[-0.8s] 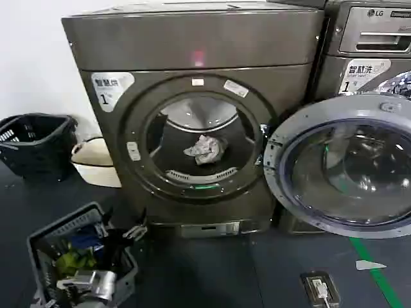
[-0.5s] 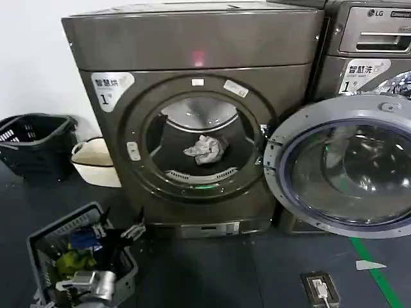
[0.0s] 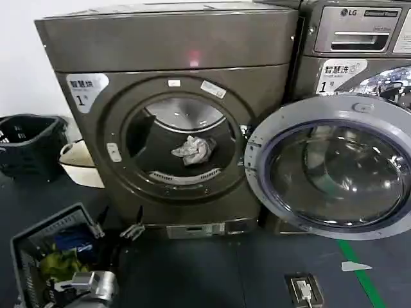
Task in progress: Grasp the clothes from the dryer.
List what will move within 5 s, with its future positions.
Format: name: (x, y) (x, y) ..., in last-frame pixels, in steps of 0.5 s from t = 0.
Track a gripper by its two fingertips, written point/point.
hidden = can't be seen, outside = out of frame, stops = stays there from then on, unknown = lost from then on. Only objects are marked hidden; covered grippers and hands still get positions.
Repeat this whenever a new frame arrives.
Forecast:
crumpled light gray cloth: (194, 150) (184, 150) (176, 150) (171, 151) (171, 154) (169, 161) (169, 169) (168, 178) (166, 187) (165, 198) (166, 198)
robot's left gripper: (110, 202)/(137, 201) (109, 202)/(136, 201) (110, 203)/(137, 202) (109, 202)/(136, 201) (112, 199)/(139, 199) (113, 198)/(140, 198) (113, 198)/(140, 198) (113, 197)/(140, 197) (113, 196)/(140, 197) (114, 196)/(141, 196) (116, 188)/(142, 188)

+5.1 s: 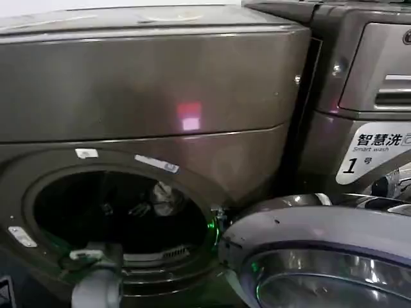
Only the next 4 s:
crumpled light gray cloth: (166, 198) (166, 198) (166, 198) (165, 198) (160, 199) (159, 197) (162, 193) (161, 190) (159, 187)
robot's left gripper: (118, 184)/(143, 184) (134, 151)/(154, 152) (166, 140)/(183, 147) (178, 160)/(185, 175) (165, 184)/(165, 187) (164, 189)/(164, 189) (180, 169)/(180, 169) (159, 136)/(159, 136) (147, 140)/(147, 140)

